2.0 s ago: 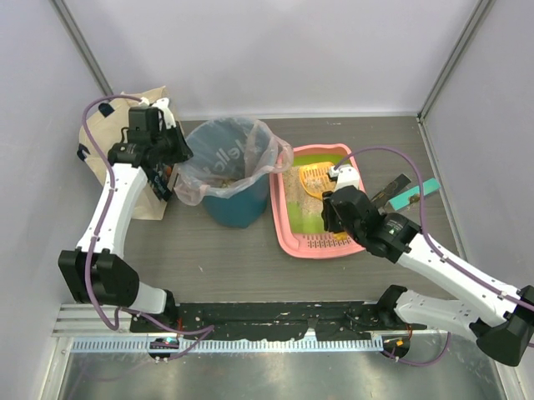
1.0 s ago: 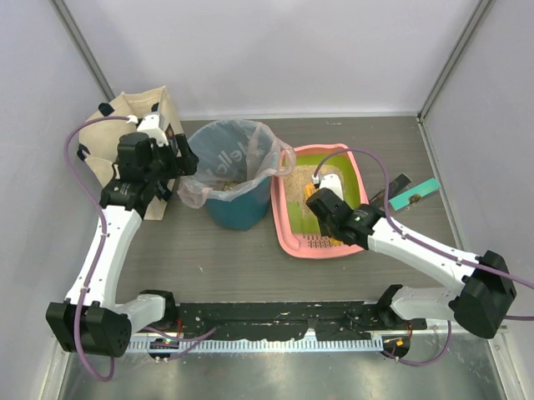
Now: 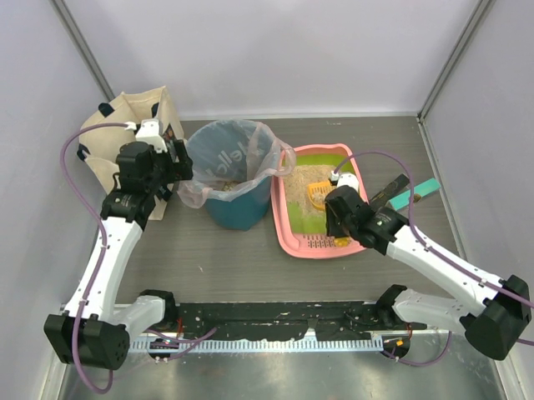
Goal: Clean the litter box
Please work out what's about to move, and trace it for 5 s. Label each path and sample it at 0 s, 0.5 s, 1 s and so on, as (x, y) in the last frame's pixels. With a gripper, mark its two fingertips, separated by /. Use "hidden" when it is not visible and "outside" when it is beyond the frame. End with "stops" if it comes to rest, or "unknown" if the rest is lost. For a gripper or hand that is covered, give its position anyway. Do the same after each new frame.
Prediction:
yellow litter scoop: (326, 206) (326, 176) (305, 145) (257, 140) (253, 137) (254, 137) (254, 147) (248, 152) (245, 155) (248, 160) (248, 164)
robot's left gripper: (162, 162)/(191, 160) (167, 162)/(195, 160) (170, 162)/(194, 161) (177, 162)/(193, 161) (182, 162)/(194, 161) (186, 161)/(194, 160) stops
robot's right gripper: (328, 226)/(336, 225) (329, 205)/(338, 204) (309, 166)/(319, 163) (266, 162)/(275, 157) (264, 162)/(271, 155) (270, 161)/(276, 154) (273, 162)/(276, 154) (273, 164)/(273, 157) (267, 160)/(265, 155) (276, 177)/(273, 173) (275, 169)/(273, 164)

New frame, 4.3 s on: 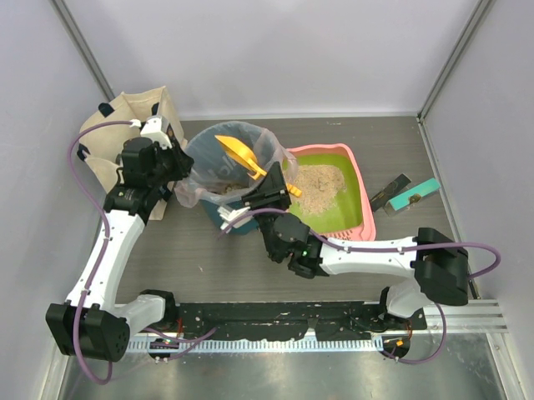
yellow litter scoop: (249, 159) (247, 161) (249, 172) (252, 175) (249, 172) (234, 159) (282, 119) (352, 122) (343, 176) (339, 200) (335, 206)
robot's left gripper: (187, 160)/(193, 159) (188, 160)/(193, 159) (189, 160)/(194, 159) (188, 160)/(194, 160) (189, 160)/(195, 160) (175, 160)/(202, 158) (157, 149)/(189, 146) (163, 138)/(194, 135) (163, 152)/(195, 148) stops
robot's right gripper: (275, 167)/(273, 162) (274, 169)/(272, 164) (277, 181)/(274, 176) (277, 173)/(274, 168) (278, 181)/(276, 175) (260, 174)/(263, 167) (297, 141)/(307, 136) (346, 156)/(356, 155) (342, 200)/(351, 200) (340, 216)/(349, 216) (335, 225)/(344, 224)

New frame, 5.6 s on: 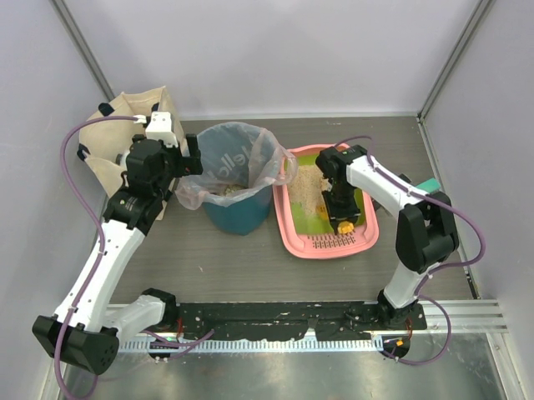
yellow litter scoop: (334, 211) (328, 204) (324, 196) (325, 195) (325, 192) (324, 190) (322, 188) (323, 189) (326, 190) (329, 189) (331, 189)
robot's right gripper: (336, 234)/(345, 233) (330, 230)/(339, 229) (324, 222)/(332, 221) (323, 222)/(331, 221) (323, 219)/(330, 219) (323, 214)/(331, 213) (324, 210)/(331, 209) (329, 215)/(336, 215) (326, 210)/(334, 210) (329, 206)/(337, 205) (329, 207)/(337, 206)

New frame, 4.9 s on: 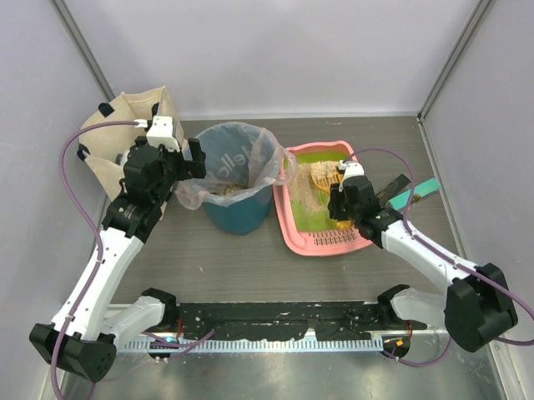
yellow litter scoop: (331, 188) (325, 199) (325, 195) (327, 194) (328, 198) (326, 198) (323, 200) (322, 201) (327, 196) (331, 196) (329, 206)
robot's right gripper: (329, 207)/(337, 206) (326, 220)/(334, 218) (326, 216)/(334, 215) (328, 215)/(336, 213) (328, 218)/(336, 217) (328, 219)/(337, 217) (327, 218)/(335, 216) (325, 223)/(333, 221) (330, 217)/(339, 214) (332, 218)/(341, 215) (329, 229)/(338, 227)

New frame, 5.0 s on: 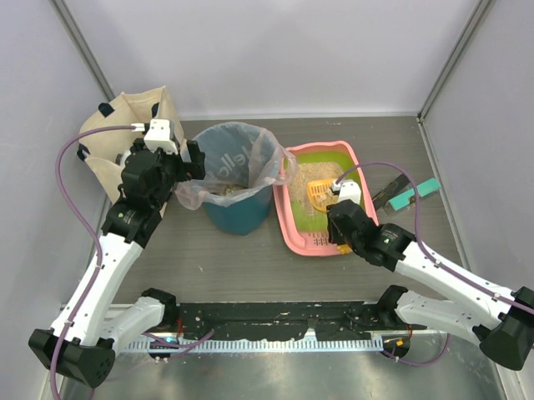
yellow litter scoop: (329, 207) (322, 206) (334, 167) (297, 141) (275, 138) (272, 137) (262, 149) (258, 160) (257, 158) (271, 156) (280, 158)
teal bin with plastic liner: (234, 177) (234, 177) (234, 177) (234, 177) (234, 177) (238, 178) (243, 182) (245, 183) stops
pink and green litter box: (325, 198) (325, 198) (325, 198) (325, 198) (325, 198) (328, 198) (334, 198) stops
robot's left gripper: (170, 150)/(203, 152) (164, 151)/(199, 152) (168, 156)/(201, 156) (174, 162)/(206, 162) (184, 162)/(208, 163) (195, 162)/(203, 162) (203, 161)/(205, 161) stops
robot's right gripper: (330, 228)/(338, 226) (325, 227)/(333, 226) (333, 193)/(342, 190) (305, 168)/(313, 162) (290, 164)/(298, 157) (288, 162)/(295, 154) (281, 163)/(284, 155) (282, 172)/(282, 165) (284, 165)/(283, 160) (302, 164)/(302, 159) (309, 178)/(308, 172)

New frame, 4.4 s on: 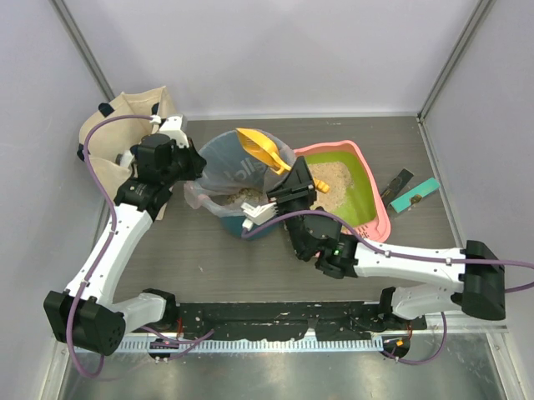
yellow litter scoop: (270, 156) (279, 158) (283, 168) (281, 160) (300, 122) (339, 163) (344, 192) (331, 209) (322, 202) (322, 204) (324, 212)
robot's left gripper: (203, 161)/(205, 161) (206, 160)/(208, 160) (205, 162)/(207, 162) (204, 162)/(206, 162) (196, 165)/(198, 165) (180, 161)/(210, 162) (157, 140)/(192, 137) (181, 126)/(213, 125) (183, 106)/(214, 100) (170, 120)/(199, 106) (167, 126)/(197, 113)
robot's right gripper: (298, 162)/(297, 156) (308, 180)/(307, 175) (310, 180)/(310, 174) (307, 175)/(309, 168) (316, 152)/(324, 144) (350, 184)/(360, 180) (350, 214)/(359, 211) (338, 230)/(346, 229) (325, 221)/(333, 220) (325, 215)/(333, 213) (329, 229)/(337, 228)

